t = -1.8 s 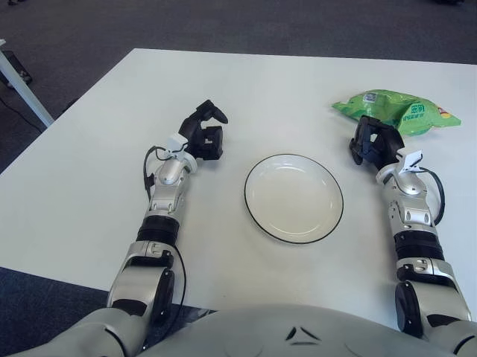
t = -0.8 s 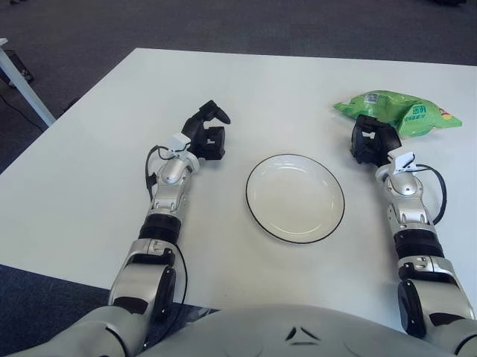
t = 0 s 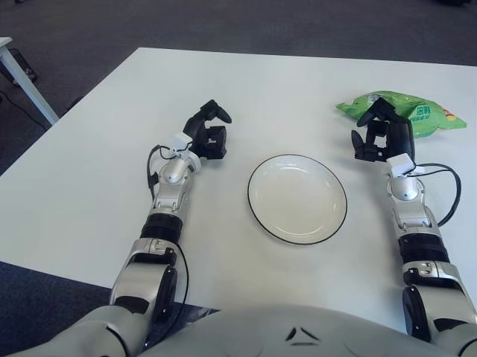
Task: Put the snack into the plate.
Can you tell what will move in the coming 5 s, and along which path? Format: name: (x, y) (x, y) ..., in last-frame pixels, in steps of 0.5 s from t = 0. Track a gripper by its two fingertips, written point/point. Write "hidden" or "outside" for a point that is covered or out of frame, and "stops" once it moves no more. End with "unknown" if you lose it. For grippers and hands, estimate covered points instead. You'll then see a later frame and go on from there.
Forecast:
green snack bag: (402, 114) (401, 113) (400, 113) (399, 112) (396, 112) (395, 111) (394, 111) (389, 109) (381, 106) stops
left gripper: (224, 129)/(231, 122) (225, 130)/(231, 123) (225, 131)/(232, 124) (226, 133)/(232, 126) (227, 134)/(233, 128) (227, 135)/(233, 129) (227, 135)/(233, 129) (228, 136)/(234, 131) (232, 138)/(236, 132) stops
right gripper: (353, 131)/(358, 125) (364, 124)/(372, 115) (376, 118)/(386, 106) (387, 114)/(400, 94) (399, 110)/(412, 79) (406, 99)/(419, 62) (411, 88)/(422, 53) (401, 91)/(408, 66) (388, 95)/(394, 76) (382, 97)/(387, 80) (381, 98)/(384, 81)

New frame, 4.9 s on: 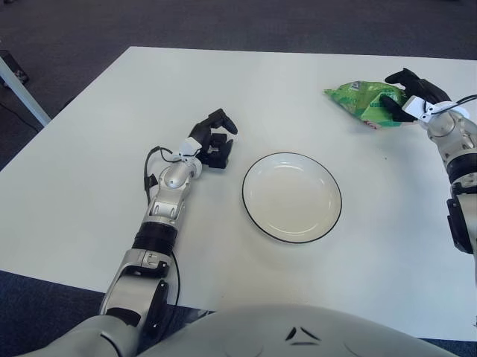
green snack bag: (378, 104) (382, 105) (385, 110) (392, 119) (393, 120) (393, 120) (393, 120) (391, 120) (382, 116) (376, 115) (376, 116)
right gripper: (380, 97)/(385, 80) (387, 103)/(382, 82) (401, 118)/(389, 94) (417, 117)/(398, 91) (412, 107)/(399, 81) (399, 97)/(393, 72) (391, 104)/(383, 82) (381, 114)/(369, 96) (380, 125)/(361, 106) (377, 132)/(357, 111) (377, 135)/(356, 113)

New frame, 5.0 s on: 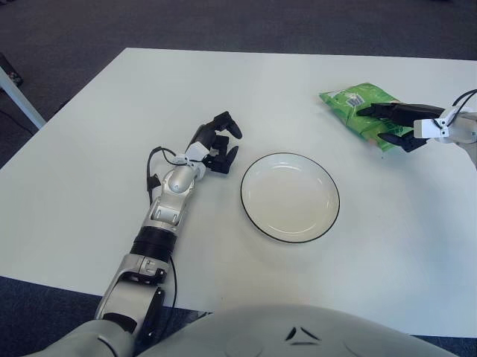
green snack bag: (376, 116) (380, 121) (387, 137) (397, 164) (408, 170) (408, 170) (408, 170) (408, 170) (408, 170) (412, 172) (423, 175)
right gripper: (377, 135)/(356, 113) (386, 138)/(361, 119) (407, 146)/(371, 131) (428, 158)/(379, 145) (436, 148)/(388, 127) (430, 142)/(387, 115) (424, 134)/(388, 102) (402, 142)/(378, 98) (389, 162)/(364, 114) (390, 177)/(359, 133) (398, 187)/(363, 149)

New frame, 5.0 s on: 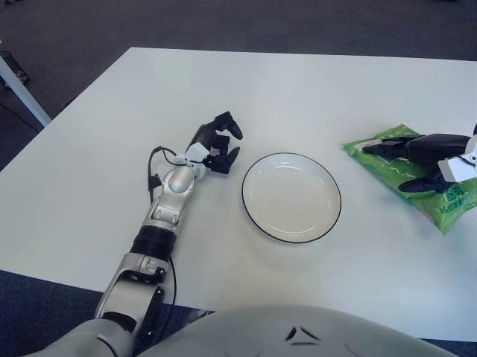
green snack bag: (422, 175) (432, 172) (445, 172) (446, 170) (444, 170) (444, 170) (444, 170) (444, 169) (444, 167) (445, 164) (447, 160)
right gripper: (398, 187)/(362, 150) (398, 180)/(374, 148) (396, 170)/(389, 149) (398, 157)/(400, 142) (396, 153)/(398, 138) (400, 148)/(407, 133) (405, 143)/(415, 128) (407, 145)/(419, 124) (422, 167)/(437, 135) (433, 175)/(448, 146) (442, 182)/(457, 155)

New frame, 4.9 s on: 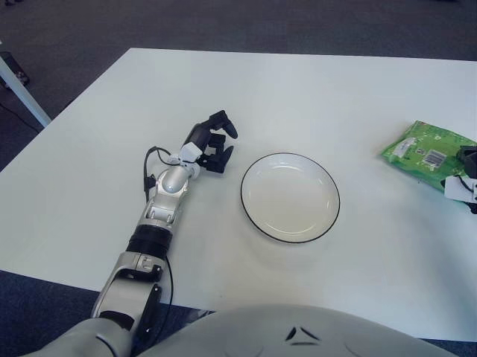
green snack bag: (446, 161) (453, 151) (445, 139) (420, 137) (392, 138) (383, 140) (379, 141) stops
right gripper: (441, 182)/(457, 155) (446, 180)/(461, 149) (437, 170)/(448, 137) (423, 172)/(422, 134) (408, 179)/(393, 135) (402, 182)/(383, 138) (400, 181)/(379, 136) (402, 166)/(383, 118) (403, 152)/(388, 100) (400, 134)/(383, 86) (386, 134)/(366, 91)

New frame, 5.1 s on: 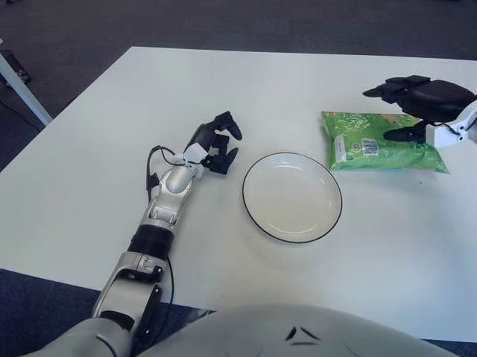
green snack bag: (379, 141) (379, 141) (380, 140) (377, 134) (385, 130) (394, 128) (380, 112) (351, 106) (325, 110) (300, 145) (297, 163)
right gripper: (383, 135)/(362, 94) (373, 151)/(351, 115) (367, 156)/(347, 122) (361, 149)/(347, 113) (361, 145)/(360, 111) (372, 141)/(373, 109) (362, 132)/(359, 93) (341, 131)/(331, 89) (321, 135)/(302, 91) (308, 161)/(281, 129) (309, 176)/(279, 149)

